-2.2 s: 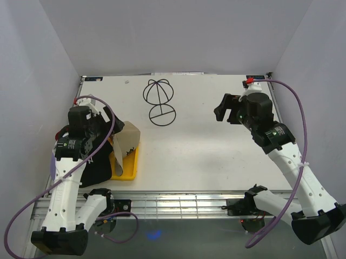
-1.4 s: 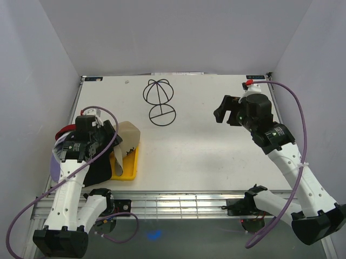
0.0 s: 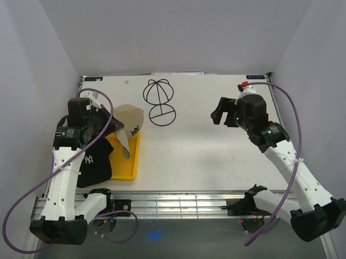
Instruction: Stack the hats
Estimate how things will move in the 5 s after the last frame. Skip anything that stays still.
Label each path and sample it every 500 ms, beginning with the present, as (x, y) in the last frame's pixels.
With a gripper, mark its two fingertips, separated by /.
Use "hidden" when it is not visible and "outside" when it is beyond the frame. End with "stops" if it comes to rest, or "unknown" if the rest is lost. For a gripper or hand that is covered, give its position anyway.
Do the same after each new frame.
tan baseball cap: (128, 126) (133, 83) (153, 65) (161, 76) (157, 91) (156, 98) (156, 102) stops
robot's left gripper: (123, 124)/(123, 124) (124, 79)/(124, 79) (148, 64)/(148, 64) (151, 80)/(151, 80) (147, 95)/(147, 95) (147, 103)/(147, 103) (147, 109)/(147, 107) (148, 115)/(147, 110) (146, 117)/(147, 111) (143, 118)/(145, 111) (143, 121)/(145, 114)
robot's right gripper: (212, 114)/(229, 116) (209, 109)/(226, 110) (202, 106)/(218, 107) (195, 103)/(208, 105) (193, 107)/(207, 109) (193, 108)/(207, 110) (193, 110)/(207, 112) (193, 113)/(207, 114) (191, 115)/(205, 117) stops

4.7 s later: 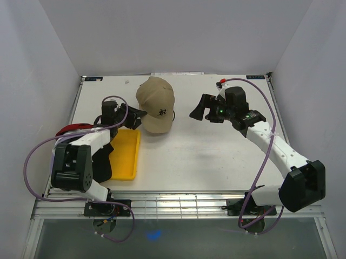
black NY baseball cap: (94, 159) (94, 159) (94, 159) (94, 159) (94, 159) (94, 159) (94, 159) (95, 158) (103, 150) (112, 134) (123, 110)
robot's left gripper: (143, 120)/(145, 113) (142, 124)/(145, 116) (139, 127)/(142, 119) (134, 113)/(139, 106) (99, 130)/(105, 122) (84, 158)/(94, 144) (84, 159)/(93, 148) (91, 152)/(91, 152) (98, 142)/(98, 142) (107, 130)/(107, 130) (113, 102)/(113, 102)
robot's right gripper: (190, 115)/(204, 117) (191, 116)/(204, 118) (191, 116)/(204, 118) (191, 117)/(205, 118) (189, 118)/(202, 118) (185, 126)/(197, 125) (185, 128)/(196, 127) (185, 128)/(196, 127) (185, 128)/(196, 127) (185, 127)/(196, 127) (185, 121)/(196, 120)

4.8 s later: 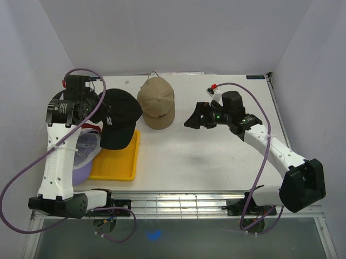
black NY baseball cap: (119, 117) (130, 95) (141, 86) (152, 84) (156, 87) (158, 89) (158, 90) (158, 91) (158, 93) (159, 93) (160, 95)
robot's left gripper: (110, 112)/(110, 112) (121, 83)/(121, 83) (135, 78)/(135, 78) (147, 78)/(147, 78) (152, 79)/(152, 79) (152, 83)/(152, 83) (153, 84)/(153, 84) (154, 85)/(154, 85) (154, 87)/(154, 87) stops
robot's right gripper: (185, 124)/(196, 123) (185, 115)/(196, 114) (183, 108)/(195, 108) (180, 104)/(192, 105) (174, 99)/(184, 103) (171, 99)/(178, 105) (169, 103)/(175, 110) (167, 105)/(171, 111) (166, 104)/(168, 109) (166, 106)/(166, 107) (170, 105)/(169, 106)

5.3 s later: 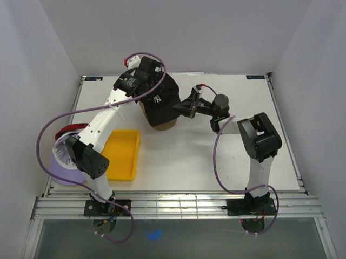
robot's left gripper: (156, 91)/(156, 91) (158, 93)/(158, 93) (158, 94)/(158, 94) (159, 95)/(159, 94) (160, 95)/(160, 95) (161, 95)/(161, 95) (160, 97)/(160, 97) (160, 98)/(160, 98) (157, 98)/(163, 95) stops
robot's right gripper: (172, 107)/(172, 108) (177, 109)/(176, 113) (180, 111)/(180, 117) (187, 113)/(188, 121) (174, 120)/(177, 127) (170, 115)/(172, 121) (171, 117)/(172, 120) (173, 117)/(173, 119) (178, 117)/(178, 119) (180, 118)/(180, 119) (180, 119)/(180, 121)

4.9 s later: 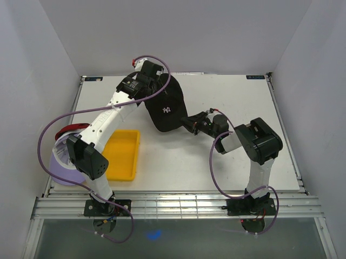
lavender baseball cap: (74, 157) (74, 157) (74, 157) (74, 157) (75, 157) (76, 156) (76, 156) (76, 156) (77, 156) (78, 155) (81, 155)
robot's left gripper: (156, 97)/(163, 94) (153, 98)/(160, 95) (148, 99)/(157, 95) (137, 101)/(149, 94) (95, 123)/(105, 112) (59, 143)/(67, 129) (56, 144)/(63, 130) (51, 146)/(59, 132) (48, 157)/(57, 141) (46, 158)/(54, 142) (51, 159)/(58, 145)
robot's right gripper: (180, 119)/(180, 121) (181, 121)/(181, 125) (181, 124)/(182, 131) (185, 124)/(187, 132) (185, 129)/(190, 136) (178, 144)/(185, 148) (178, 148)/(185, 151) (177, 150)/(185, 153) (176, 153)/(184, 155) stops

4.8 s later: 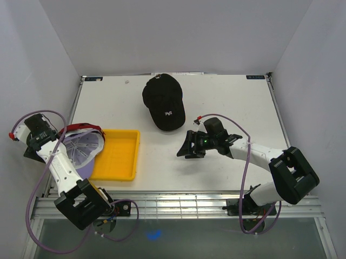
lavender baseball cap: (79, 155) (83, 154) (86, 154) (89, 153) (94, 152) (97, 151) (98, 151) stops
red baseball cap: (80, 142) (81, 142) (82, 142) (83, 142) (86, 144) (87, 145) stops
white baseball cap: (81, 152) (84, 152) (86, 153) (88, 153) (93, 154) (96, 154) stops
robot's left gripper: (49, 160)/(57, 145) (57, 156)/(62, 146) (64, 151)/(65, 148) (69, 150)/(69, 150) (78, 150)/(78, 150) (84, 151)/(84, 151) (85, 151)/(85, 151) (85, 151)/(85, 151) (85, 151)/(85, 151) (85, 151)/(85, 151) (85, 149)/(86, 147)
robot's right gripper: (177, 155)/(184, 157) (176, 155)/(184, 158) (175, 156)/(183, 158) (174, 155)/(181, 156) (153, 146)/(161, 144) (124, 152)/(132, 144) (117, 168)/(121, 155) (113, 174)/(116, 160) (110, 172)/(113, 159) (109, 170)/(111, 160) (107, 160)/(108, 159)

